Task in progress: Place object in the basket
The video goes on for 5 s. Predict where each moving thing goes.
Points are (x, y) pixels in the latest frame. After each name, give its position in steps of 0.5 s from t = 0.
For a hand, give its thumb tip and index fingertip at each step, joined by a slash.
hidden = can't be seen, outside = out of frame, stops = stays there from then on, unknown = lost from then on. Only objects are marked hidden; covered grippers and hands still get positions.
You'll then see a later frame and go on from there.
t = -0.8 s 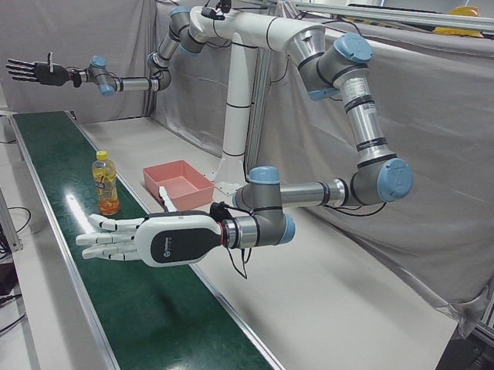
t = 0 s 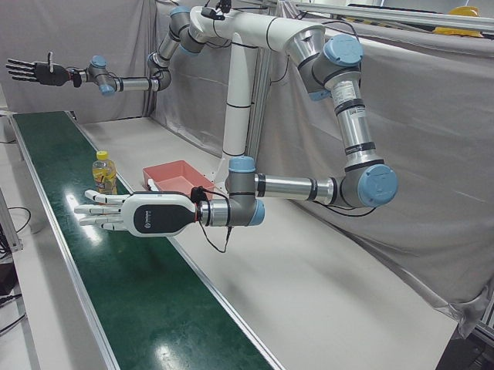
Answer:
orange drink bottle with yellow cap: (106, 184) (106, 184) (106, 184) (105, 183) (105, 182) (108, 180) (111, 178) (125, 161) (144, 148) (166, 153) (177, 164)
right robot hand: (150, 180)/(86, 193) (144, 175)/(83, 189) (139, 170)/(80, 186) (133, 166)/(76, 181) (126, 162)/(72, 176) (124, 164)/(82, 174) (122, 168)/(92, 172) (135, 152)/(109, 155) (154, 140)/(131, 142) (175, 143)/(155, 147) (184, 146)/(161, 153)

